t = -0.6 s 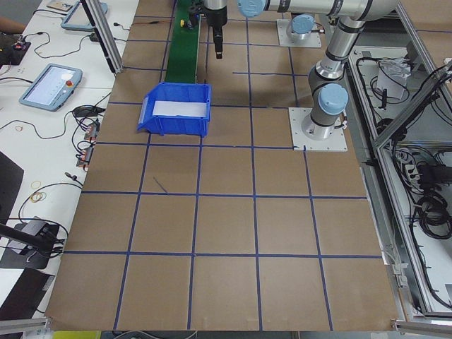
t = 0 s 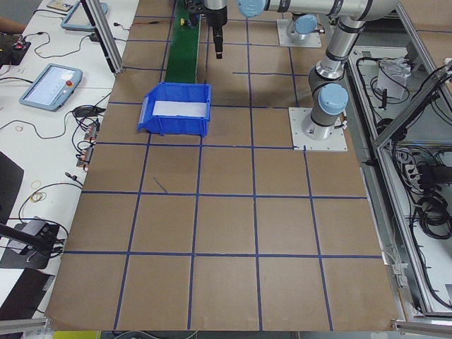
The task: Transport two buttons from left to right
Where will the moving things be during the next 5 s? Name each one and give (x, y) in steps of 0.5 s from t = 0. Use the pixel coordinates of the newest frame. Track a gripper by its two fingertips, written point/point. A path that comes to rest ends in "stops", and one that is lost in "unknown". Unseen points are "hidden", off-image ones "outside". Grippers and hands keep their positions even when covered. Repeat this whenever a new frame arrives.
robot's right gripper: (191, 18)/(187, 10) (192, 25)/(190, 17) (193, 25)/(191, 18) (190, 20)/(188, 15) outside outside outside outside outside outside outside

